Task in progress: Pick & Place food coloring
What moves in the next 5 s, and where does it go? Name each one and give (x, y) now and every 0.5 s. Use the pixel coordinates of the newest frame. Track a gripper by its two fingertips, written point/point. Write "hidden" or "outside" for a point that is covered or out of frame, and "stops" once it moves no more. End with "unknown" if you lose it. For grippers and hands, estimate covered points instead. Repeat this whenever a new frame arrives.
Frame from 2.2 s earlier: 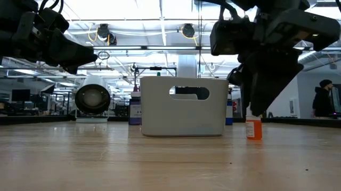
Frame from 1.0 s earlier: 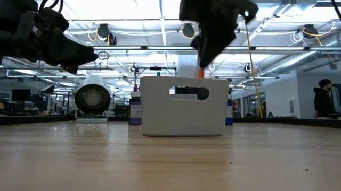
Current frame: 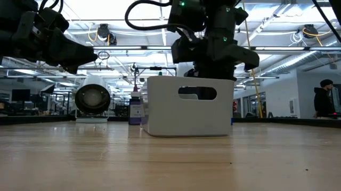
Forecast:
blue food coloring bottle: (227, 109) (227, 109) (227, 109) (227, 109) (227, 109) (228, 109) (213, 96) (191, 71) (182, 76) (181, 89) (182, 94)
robot's right gripper: (207, 114)/(205, 114) (210, 105)/(205, 106) (209, 56)/(209, 56) (222, 80)/(223, 80) (224, 96)/(225, 96) (224, 99)/(225, 98) (216, 95)/(217, 95) (189, 43)/(189, 44) (184, 66)/(182, 67) (181, 82)/(180, 83) (183, 89)/(181, 90)

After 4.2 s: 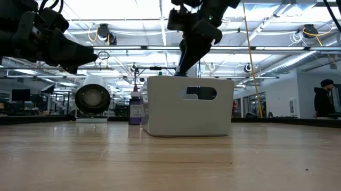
blue food coloring bottle: (181, 86) (182, 91) (183, 96) (184, 101) (183, 102) stops
robot's left gripper: (99, 56)/(96, 51) (99, 56)/(96, 51) (99, 56)/(96, 51) (99, 56)/(96, 51) (100, 54)/(96, 50) (101, 45)/(97, 38) (96, 18)/(88, 7) (18, 39)/(14, 29) outside outside (25, 71)/(23, 64)
robot's right gripper: (180, 72)/(179, 73) (181, 82)/(179, 83) (184, 93)/(183, 94) (181, 92)/(179, 93) (181, 59)/(180, 63) (213, 44)/(211, 50) (236, 32)/(233, 37) (250, 32)/(246, 38) (250, 35)/(246, 41) stops

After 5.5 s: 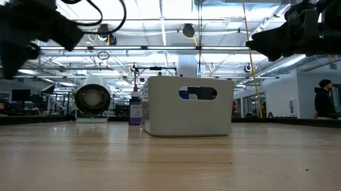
black food coloring bottle: hidden hidden hidden hidden hidden (28, 66) (67, 59) (133, 48) (141, 50) (148, 59) (152, 81)
robot's left gripper: (8, 83)/(9, 72) outside outside outside outside outside (107, 9)/(109, 0) (134, 39)/(135, 36) (141, 39)/(141, 33) (149, 51)/(149, 45) (151, 65)/(151, 60)
robot's right gripper: (250, 40)/(246, 46) (249, 43)/(245, 48) (249, 44)/(245, 49) (249, 44)/(245, 49) (249, 44)/(245, 50) (249, 44)/(245, 50) (249, 43)/(245, 49) (249, 46)/(245, 52) stops

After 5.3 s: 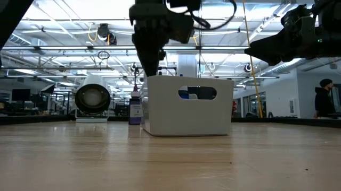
robot's left gripper: (150, 84)/(149, 81) (150, 89)/(150, 86) (152, 91)/(152, 88) (151, 92)/(153, 83) (150, 40)/(155, 35) (134, 81)/(140, 81) (126, 101)/(131, 101) (130, 100)/(135, 98) (134, 94)/(139, 92) (135, 96)/(140, 94) (132, 103)/(137, 102)

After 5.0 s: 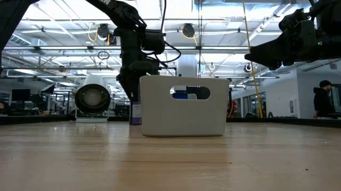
purple food coloring bottle: (136, 108) (136, 108) (136, 108) (136, 105) (136, 92) (160, 27) (165, 26) (160, 60) (157, 86) (157, 97) (158, 98)
robot's left gripper: (132, 103)/(137, 102) (132, 103)/(137, 102) (136, 100)/(140, 98) (134, 100)/(138, 99) (134, 81)/(136, 80) outside (166, 28)/(165, 21) (158, 45)/(157, 40) (156, 70)/(154, 66) (156, 85)/(155, 81) (156, 87)/(155, 77)

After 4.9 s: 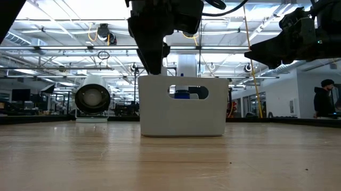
robot's left gripper: (157, 86)/(156, 78) (178, 41)/(176, 16) outside (92, 33)/(82, 19) (82, 46)/(70, 34) stops
robot's right gripper: (249, 52)/(245, 57) (249, 52)/(245, 57) (249, 54)/(245, 60) (250, 45)/(245, 53) (254, 45)/(248, 52) (260, 52)/(253, 58) (262, 36)/(254, 46) stops

